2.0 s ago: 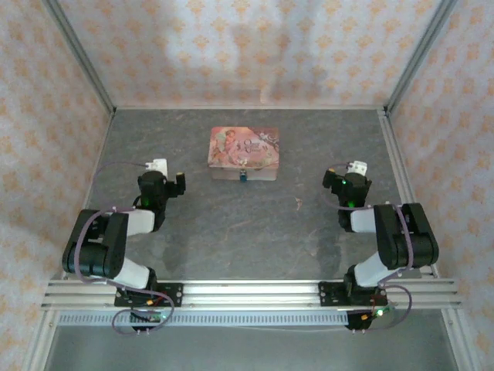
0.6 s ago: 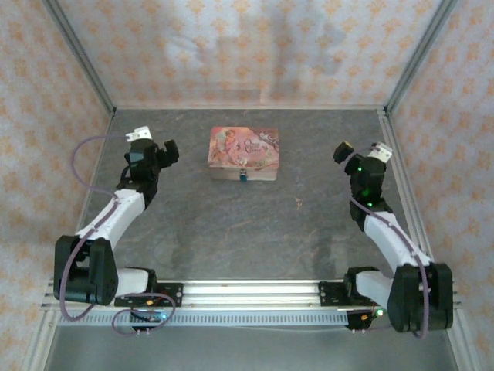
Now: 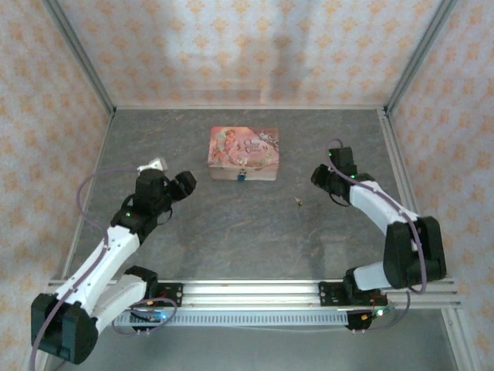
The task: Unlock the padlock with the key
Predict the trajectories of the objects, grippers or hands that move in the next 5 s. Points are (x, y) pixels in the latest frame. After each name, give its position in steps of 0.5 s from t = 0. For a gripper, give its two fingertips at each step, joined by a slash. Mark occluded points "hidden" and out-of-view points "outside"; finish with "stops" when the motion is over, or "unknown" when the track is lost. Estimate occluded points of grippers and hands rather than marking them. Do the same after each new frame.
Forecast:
small metal keys: (299, 202) (299, 202) (299, 204) (298, 204) (297, 204) (296, 203) (275, 192) (254, 181) (246, 177) stops
robot's left gripper: (175, 184)/(190, 176) (181, 208)/(195, 199) (183, 211)/(196, 201) (184, 212)/(197, 202) (183, 212)/(196, 203) (183, 213)/(196, 203) (189, 207)/(204, 197) (219, 181)/(232, 174) (231, 172)/(238, 167) (237, 170)/(241, 168) (241, 169)/(242, 169)
robot's right gripper: (317, 176)/(323, 180) (305, 196)/(312, 199) (302, 197)/(310, 200) (297, 197)/(304, 199) (296, 201)/(301, 202) (297, 199)/(297, 199) (292, 180)/(292, 180) (263, 171)/(263, 171) (248, 172)/(248, 172) (247, 175)/(247, 175) (245, 176)/(252, 174)

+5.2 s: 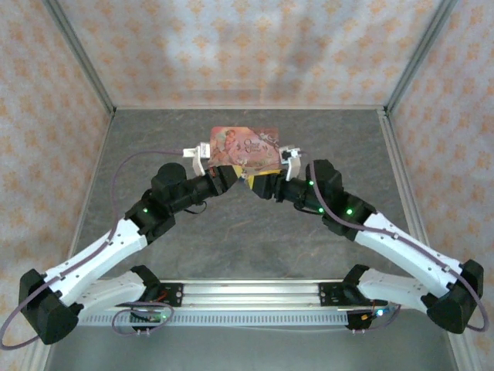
small metal keys: (245, 178) (246, 178) (246, 178) (246, 179) (248, 180) (247, 179) (247, 178) (249, 177) (258, 170) (267, 151) hidden
robot's left gripper: (241, 169)/(241, 169) (246, 172)/(246, 172) (247, 172)/(247, 172) (247, 170)/(247, 170) (247, 171)/(247, 171) (246, 170)/(246, 170) (246, 169)/(246, 169) (246, 168)/(246, 168) (220, 173)/(237, 170) (216, 195)/(238, 193) (225, 192)/(248, 195)
robot's right gripper: (250, 178)/(260, 175) (253, 168)/(257, 167) (250, 169)/(253, 169) (248, 174)/(250, 173) (249, 176)/(250, 175) (250, 178)/(250, 178) (250, 178)/(250, 178) (250, 177)/(250, 177) (265, 172)/(265, 172) (268, 145)/(268, 145) (257, 112)/(257, 112)

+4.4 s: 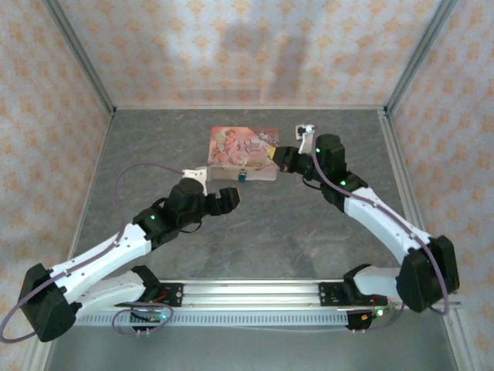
small blue padlock: (242, 176) (242, 176) (242, 176) (244, 176) (247, 177) (249, 176) (250, 173) (252, 170) (248, 172) (247, 176) (249, 176)
robot's left gripper: (215, 195)/(237, 193) (222, 194)/(246, 196) (230, 181)/(250, 181) (238, 178)/(257, 181) (246, 179)/(262, 185) (249, 179)/(260, 183) (254, 180)/(261, 182) (250, 174)/(260, 177) (245, 176)/(255, 179) (246, 179)/(255, 181) (250, 179)/(257, 180)
robot's right gripper: (271, 152)/(271, 152) (259, 114)/(259, 114) (252, 109)/(252, 109) (251, 113)/(251, 113) (251, 117)/(251, 117) stops

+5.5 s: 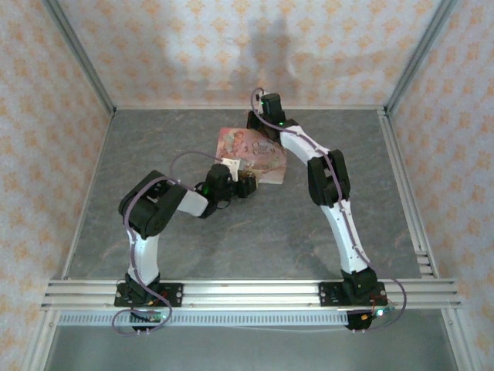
pink illustrated box: (252, 155) (252, 155) (254, 155) (256, 153) (257, 155) (259, 155) (261, 155) (261, 154) stops
small blue padlock: (252, 177) (253, 178) (255, 178) (258, 174) (259, 176) (261, 176) (263, 174) (263, 169) (262, 166) stops
small metal keys: hidden hidden hidden hidden (276, 157) (276, 176) (274, 180) (274, 179) (269, 175) (267, 172) (266, 169)
robot's left gripper: (252, 180)/(257, 181) (253, 180)/(256, 181) (254, 181)/(255, 181) (259, 175)/(260, 175) (257, 176)/(258, 176) (259, 176)/(260, 176) (261, 173)/(262, 173) (261, 170)/(262, 169) (262, 167)/(262, 166) stops
robot's right gripper: (249, 118)/(249, 118) (249, 118)/(249, 118) (252, 120)/(252, 120) (270, 124)/(270, 124) (280, 159)/(280, 159) (279, 179)/(279, 179) (277, 182)/(277, 182) (277, 182)/(277, 182) (272, 178)/(272, 178) (271, 174)/(271, 174) (270, 173)/(270, 173)

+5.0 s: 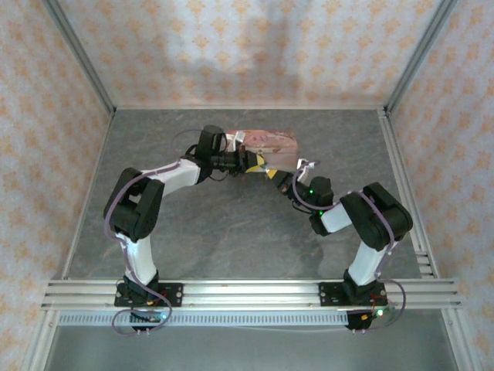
small blue padlock: (262, 163) (262, 163) (262, 162) (262, 161) (262, 160) (262, 159) (262, 158) (259, 153) (259, 153) (262, 156) (262, 157)
robot's left gripper: (262, 163)/(262, 163) (261, 163)/(262, 163) (261, 162)/(262, 162) (262, 162)/(262, 161) (262, 161)/(262, 161) (261, 160)/(262, 160) (261, 158)/(261, 158) (259, 154)/(259, 154) (258, 152)/(258, 152) (261, 156)/(261, 156) (261, 157)/(262, 156)
robot's right gripper: (270, 173)/(270, 173) (271, 172)/(271, 172) (272, 172)/(272, 172) (273, 171)/(273, 171) (272, 171)/(272, 171) (272, 168)/(272, 168) (270, 165)/(270, 165) (268, 160)/(268, 160) (265, 163)/(265, 163) (268, 161)/(268, 161) (274, 167)/(274, 167)

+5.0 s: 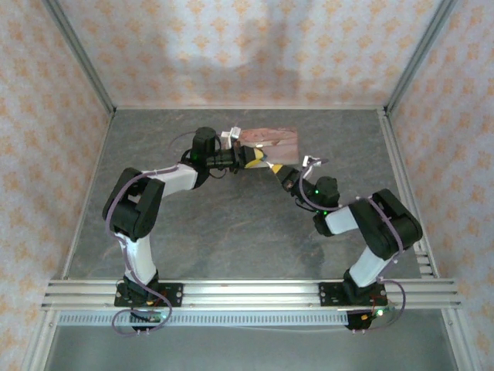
small metal keys: (270, 164) (270, 162) (269, 160) (269, 160) (269, 162) (268, 161) (267, 160) (266, 158) stops
robot's right gripper: (274, 167)/(274, 167) (275, 165)/(275, 165) (274, 162)/(274, 162) (274, 164)/(274, 164) (273, 165)/(273, 165) (272, 163)/(272, 163) (270, 162)/(270, 162) (269, 161)/(269, 161) (271, 160)/(271, 160) (269, 155)/(269, 155) (269, 155)/(269, 155)

